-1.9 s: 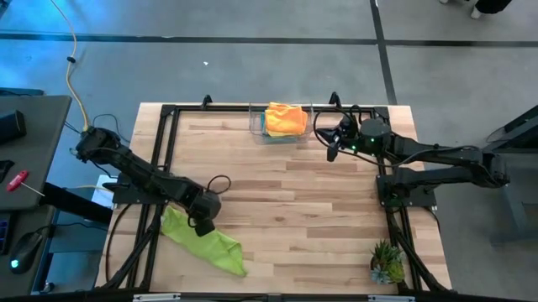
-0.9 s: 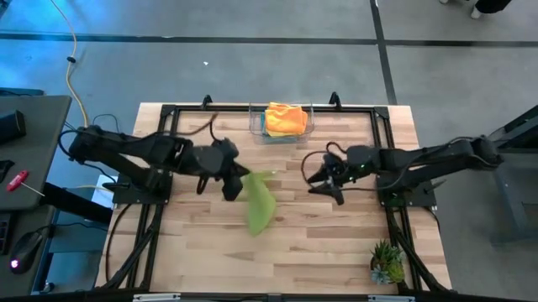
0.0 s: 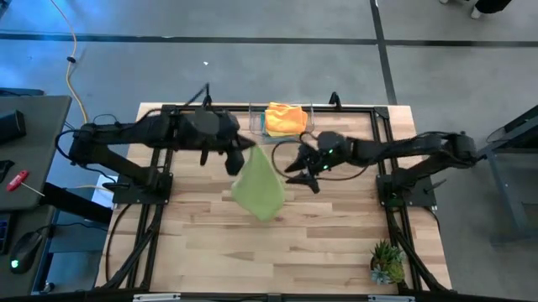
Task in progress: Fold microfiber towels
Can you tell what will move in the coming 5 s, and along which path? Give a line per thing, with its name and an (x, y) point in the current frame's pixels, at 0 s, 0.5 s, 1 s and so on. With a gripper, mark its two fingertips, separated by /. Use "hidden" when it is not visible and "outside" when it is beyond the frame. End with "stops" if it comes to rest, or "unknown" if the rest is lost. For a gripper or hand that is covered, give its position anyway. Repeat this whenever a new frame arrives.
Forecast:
green microfiber towel: (259, 186) (266, 172) (263, 198) (262, 207) (261, 216) (261, 216) (258, 214) (252, 211) stops
robot's left gripper: (255, 146)/(255, 146) (260, 163)/(260, 163) (257, 219)/(258, 223) (244, 210)/(246, 216) (260, 200)/(266, 204) (262, 197)/(268, 201) (252, 186)/(253, 186) (218, 189)/(218, 189) (212, 187)/(218, 190) (219, 199)/(219, 199) (226, 200)/(226, 200)
robot's right gripper: (285, 183)/(284, 174) (309, 157)/(310, 151) (312, 163)/(312, 157) (305, 181)/(305, 171) (304, 176)/(305, 166) (307, 170)/(309, 160) (309, 167)/(311, 157) (306, 165)/(307, 162) (288, 187)/(288, 186) (268, 200)/(270, 193) (250, 196)/(249, 187)

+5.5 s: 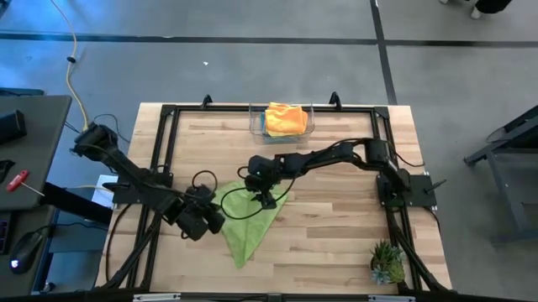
robot's left gripper: (221, 206)/(221, 206) (218, 205)/(218, 205) (216, 201)/(216, 201) (228, 196)/(228, 196) (232, 193)/(232, 193) (230, 185)/(230, 185) stops
robot's right gripper: (251, 200)/(248, 191) (252, 198)/(250, 193) (256, 195)/(255, 194) (257, 198)/(257, 197) (259, 198)/(258, 197) (272, 198)/(272, 194) (264, 195)/(264, 187) (262, 192)/(261, 187) stops

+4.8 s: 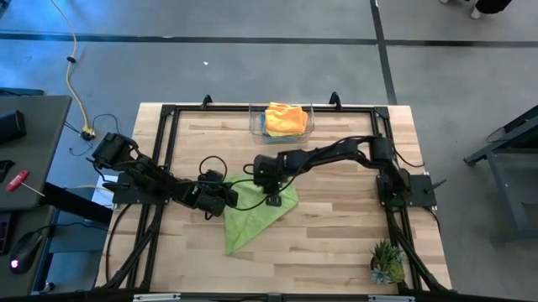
green microfiber towel: (254, 206) (254, 206) (254, 206) (254, 206) (256, 206) (260, 211) (264, 219) (264, 219) (264, 219) (263, 222) (261, 225)
robot's left gripper: (230, 184)/(230, 184) (230, 184)/(230, 184) (230, 184)/(230, 184) (230, 184)/(230, 184) (230, 181)/(230, 181) (231, 182)/(231, 182) (239, 193)/(240, 195) (224, 240)/(223, 245) (234, 259)/(231, 269) (233, 252)/(231, 259) (229, 265)/(229, 265)
robot's right gripper: (263, 194)/(263, 191) (262, 190)/(262, 187) (261, 192)/(261, 186) (263, 192)/(263, 192) (276, 214)/(276, 213) (298, 246)/(298, 246) (298, 250)/(298, 250) (313, 269)/(312, 259) (317, 272)/(316, 261) (321, 274)/(319, 263) (327, 268)/(326, 258)

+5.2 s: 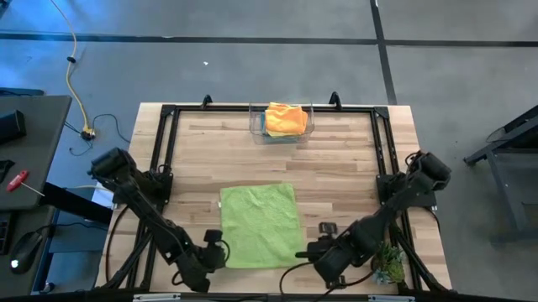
green microfiber towel: (261, 226) (260, 226) (260, 225) (261, 222) (261, 222) (261, 221) (260, 217) (259, 212) (255, 211) (255, 208) (255, 205)
robot's left gripper: (225, 266)/(225, 266) (224, 265)/(224, 265) (232, 254)/(232, 254) (239, 237)/(239, 237) (241, 225)/(241, 225) (239, 225)/(239, 225) (229, 229)/(229, 229) (222, 222)/(222, 222) (216, 207)/(216, 207) (216, 195)/(216, 195) (218, 189)/(218, 189)
robot's right gripper: (321, 266)/(320, 255) (307, 272)/(305, 262) (304, 269)/(302, 258) (301, 267)/(300, 257) (303, 267)/(302, 257) (301, 264)/(301, 261) (303, 257)/(303, 257) (302, 232)/(302, 232) (286, 200)/(286, 200) (287, 190)/(287, 190) (285, 185)/(285, 185)

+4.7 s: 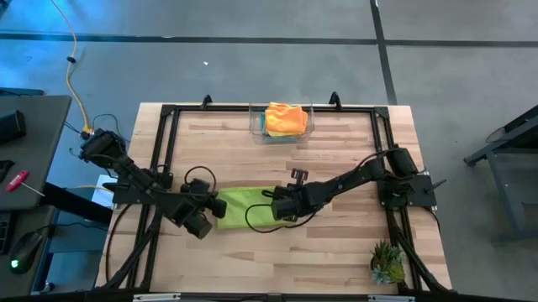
green microfiber towel: (256, 207) (255, 204) (255, 202) (255, 202) (255, 202) (255, 202) (268, 202) (276, 202) (277, 203) (276, 207) (275, 210)
robot's left gripper: (218, 193)/(218, 193) (218, 188)/(218, 188) (217, 186)/(219, 187) (214, 186)/(220, 190) (220, 198)/(220, 198) (222, 201)/(222, 201) (227, 193)/(227, 193) (241, 187)/(241, 187) (245, 195)/(245, 195) (243, 218)/(243, 218) (255, 228)/(255, 228)
robot's right gripper: (287, 189)/(287, 189) (286, 182)/(286, 182) (286, 180)/(286, 179) (287, 180)/(290, 173) (286, 199)/(286, 199) (291, 214)/(291, 214) (307, 209)/(307, 209) (318, 197)/(318, 197) (317, 213)/(317, 213) (315, 205)/(315, 205) (317, 198)/(317, 198)

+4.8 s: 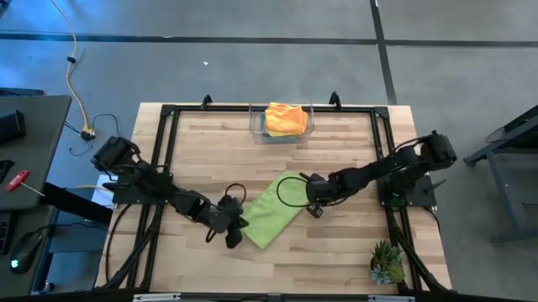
robot's left gripper: (248, 224)/(248, 224) (258, 230)/(258, 230) (237, 221)/(237, 221) (238, 231)/(238, 231) (255, 243)/(255, 243) (238, 225)/(238, 225) (250, 233)/(250, 233) (260, 241)/(260, 241) (252, 242)/(251, 246) (254, 235)/(252, 245) (250, 232)/(250, 236)
robot's right gripper: (315, 199)/(315, 199) (318, 196)/(318, 196) (320, 211)/(320, 211) (325, 214)/(325, 214) stops

